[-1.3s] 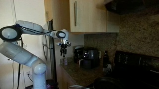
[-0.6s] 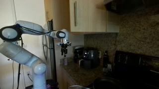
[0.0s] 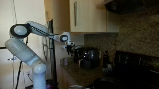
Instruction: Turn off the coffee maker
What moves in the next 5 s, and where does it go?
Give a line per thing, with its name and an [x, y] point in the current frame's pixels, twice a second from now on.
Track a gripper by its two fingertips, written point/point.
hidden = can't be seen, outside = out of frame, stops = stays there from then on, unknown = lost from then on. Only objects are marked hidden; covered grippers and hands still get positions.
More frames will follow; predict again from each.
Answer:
gripper: [72, 56]/[69, 55] [74, 56]/[70, 55] [75, 56]/[73, 54] [77, 56]/[74, 54] [79, 56]/[76, 54] [79, 57]/[76, 55] [82, 57]/[79, 55] [82, 57]/[79, 55] [82, 57]/[80, 55] [83, 57]/[81, 55] [84, 56]/[81, 54]

